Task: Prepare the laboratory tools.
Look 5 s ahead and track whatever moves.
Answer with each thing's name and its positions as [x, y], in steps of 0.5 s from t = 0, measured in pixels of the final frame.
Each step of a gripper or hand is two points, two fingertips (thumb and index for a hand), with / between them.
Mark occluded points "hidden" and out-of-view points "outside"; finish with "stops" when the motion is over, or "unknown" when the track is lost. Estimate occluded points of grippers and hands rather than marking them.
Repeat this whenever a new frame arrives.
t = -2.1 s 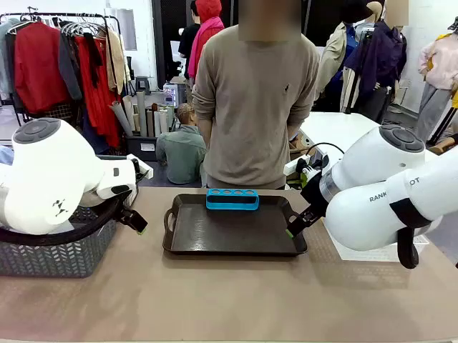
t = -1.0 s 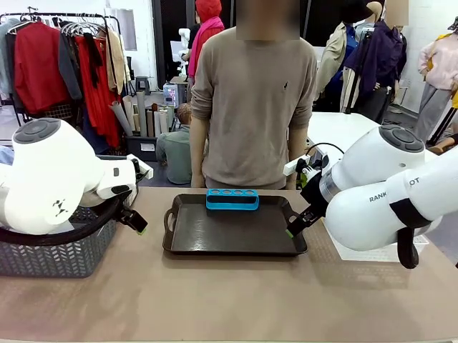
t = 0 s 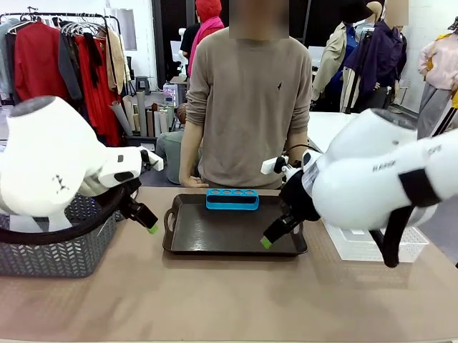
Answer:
blue-capped test tube of yellow liquid: hidden [357, 213] [357, 213] [357, 213] [357, 213] [357, 213] [357, 213] [357, 213] [357, 213] [358, 213] [342, 193]
hand on the left: [200, 180]/[208, 186] [202, 195]/[197, 204] stops
hand on the right: [285, 184]/[281, 191] [282, 196]/[286, 205] [281, 196]/[285, 205] [281, 197]/[284, 206] [281, 197]/[285, 206] [282, 197]/[285, 206] [283, 196]/[287, 205] [291, 188]/[296, 196] [309, 166]/[316, 171] [339, 195]/[350, 200] [341, 190]/[353, 194]
robot's left gripper: [155, 231]/[132, 216] [146, 195]/[129, 183] [140, 184]/[125, 172] [131, 170]/[119, 159] [97, 115]/[89, 100] [82, 92]/[72, 79] [67, 85]/[57, 72] [67, 75]/[57, 60] [71, 80]/[61, 66] stops
robot's right gripper: [284, 234]/[263, 247] [292, 201]/[272, 207] [295, 188]/[276, 192] [298, 165]/[282, 162] [318, 115]/[308, 109] [347, 83]/[343, 83] [380, 76]/[380, 76] [384, 78]/[386, 78] stops

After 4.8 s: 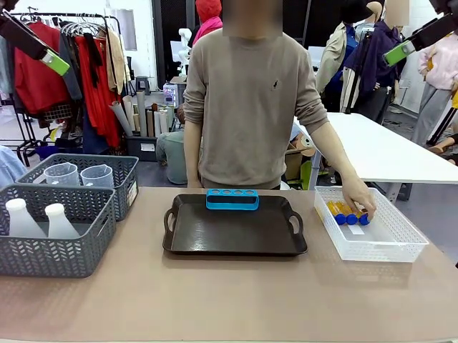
blue-capped test tube of yellow liquid: [359, 213] [318, 164] [274, 95] [245, 34] hidden hidden hidden [247, 62] [251, 159] [251, 187] [250, 192]
hand on the right: [357, 212]/[370, 218] [317, 158]/[328, 159] [276, 83]/[279, 79] [249, 21]/[243, 14] outside outside outside [248, 46]/[252, 36] [254, 149]/[252, 141] [254, 173]/[256, 179] [266, 168]/[278, 175]
robot's left gripper: [69, 78]/[60, 63] [68, 82]/[58, 69] [67, 100]/[43, 87] [80, 124]/[52, 117] [79, 123]/[51, 115] [93, 152]/[63, 148] [101, 165]/[71, 163] [101, 179]/[71, 178] [101, 184]/[72, 182] [102, 189]/[75, 186] [97, 189]/[82, 187]

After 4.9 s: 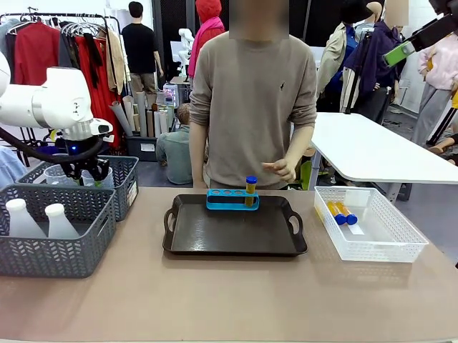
blue-capped test tube of orange liquid: [346, 213] [346, 213] [346, 213] [346, 213] [342, 193] [294, 125] hidden hidden hidden [238, 29] [237, 104]
clear plastic measuring cup: [97, 183] [97, 183] [97, 177] [93, 152] [90, 115] [80, 78] [69, 42] [82, 40] [110, 61] [138, 82] [167, 104]
hand on the right: [262, 165]/[275, 172] [284, 181]/[293, 187] [299, 167]/[310, 179] [327, 188]/[340, 198] [339, 190]/[353, 192] [292, 117]/[304, 112] outside outside outside [238, 14]/[242, 4] [239, 95]/[237, 81]
robot's left gripper: [98, 189]/[81, 187] [92, 188]/[87, 188] [91, 185]/[87, 184] [85, 155]/[81, 154] [77, 116]/[73, 114] [59, 83]/[56, 82] [34, 29]/[31, 27] [38, 25]/[35, 23] [58, 43]/[55, 41] [115, 81]/[113, 80] [147, 104]/[145, 104]

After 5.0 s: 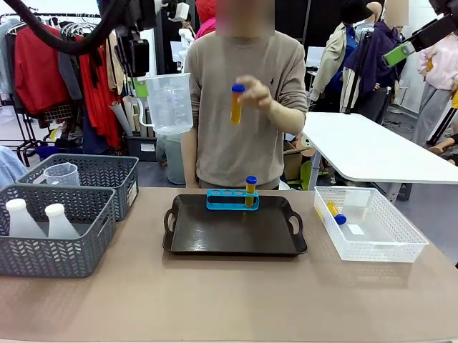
blue-capped test tube of orange liquid: [237, 104] [238, 169] [239, 185] [240, 191] stops
blue-capped test tube of yellow liquid: [336, 213] [336, 213] [336, 213] [336, 213] [336, 213] [336, 213] [336, 213] [336, 213] [341, 206] [309, 143] [269, 67]
clear plastic measuring cup: [167, 104] [138, 91] [120, 85] [113, 84] [135, 101] [179, 131] [221, 162] [250, 185] [256, 189] [260, 206] [261, 214]
hand on the left: [199, 197]/[195, 206] [198, 197]/[194, 206] [201, 196]/[197, 205] [207, 194]/[203, 204] [209, 193]/[205, 203] [206, 193]/[201, 203] [201, 194]/[196, 204] stops
hand on the right: [239, 95]/[237, 81] [241, 161]/[236, 154] [243, 174]/[238, 170] [274, 183]/[276, 185] [292, 188]/[299, 194] [297, 189]/[305, 193] [319, 181]/[327, 183] [332, 204]/[343, 212] [339, 202]/[351, 207] [308, 135]/[319, 134] [271, 55]/[272, 48]
robot's left gripper: [147, 104]/[145, 104] [119, 91]/[117, 91] [88, 82]/[86, 82] [90, 84]/[88, 83] [109, 99]/[107, 98] [160, 128]/[158, 126] [203, 162]/[202, 160] [232, 186]/[231, 184] [237, 188]/[236, 186] [243, 207]/[242, 204] [241, 212]/[241, 210]

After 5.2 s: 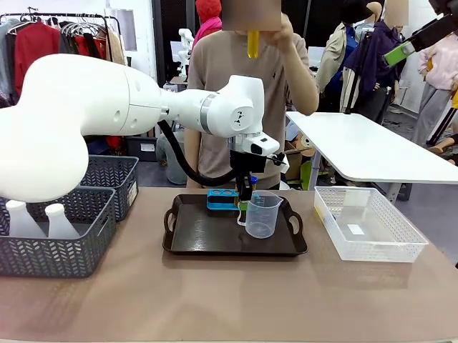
blue-capped test tube of yellow liquid: [253, 36] hidden hidden hidden [242, 40] [225, 144] [227, 174] [228, 189] stops
hand on the left: [201, 196]/[197, 205] [200, 196]/[195, 205] [198, 196]/[194, 205] [198, 196]/[193, 205] [198, 196]/[194, 205] [200, 196]/[196, 205] [202, 196]/[198, 205] [205, 195]/[201, 204] stops
hand on the right: [256, 24]/[252, 15] outside outside outside [246, 28]/[244, 19] [230, 134]/[227, 124] [230, 164]/[223, 160] [231, 176]/[225, 174] [251, 173]/[252, 174] [276, 168]/[286, 171] [311, 179]/[322, 188]
robot's left gripper: [242, 212]/[241, 207] [242, 211]/[239, 198] [228, 187]/[224, 172] [191, 163]/[177, 147] [177, 158]/[159, 140] [177, 156]/[160, 138] [134, 118]/[107, 101] [89, 146]/[56, 134] [80, 173]/[45, 168] [74, 196]/[36, 193] [74, 199]/[36, 196]

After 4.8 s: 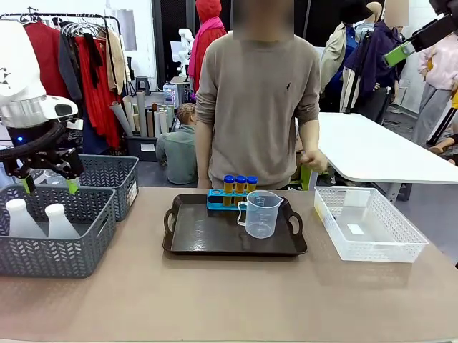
blue-capped test tube of yellow liquid: [323, 214] [323, 214] [331, 212] [292, 160] [256, 103] [240, 41] hidden hidden hidden [218, 104] [217, 142]
white plastic conical flask: [64, 234] [64, 234] [64, 234] [63, 234] [62, 233] [60, 229] [58, 199] [62, 126] [88, 84] [100, 94] [139, 138]
hand on the left: [211, 192]/[207, 202] [204, 193]/[200, 203] [201, 194]/[196, 204] [200, 194]/[195, 204] [198, 195]/[194, 204] [197, 195]/[192, 204] [197, 195]/[192, 204] [197, 195]/[192, 204] [198, 195]/[194, 204] stops
hand on the right: [301, 161]/[311, 166] [327, 205]/[339, 220] [331, 209]/[341, 217] [292, 155]/[300, 153] [257, 95]/[262, 85] [242, 31]/[245, 20] outside outside outside [221, 95]/[222, 82] [218, 134]/[215, 123]
robot's left gripper: [74, 193]/[36, 191] [72, 209]/[36, 207] [70, 210]/[35, 208] [73, 214]/[40, 214] [65, 217]/[50, 217] [63, 215]/[49, 214] [65, 183]/[49, 182] [75, 113]/[60, 109] [99, 73]/[88, 68] [103, 72]/[93, 67] [152, 140]/[143, 136]

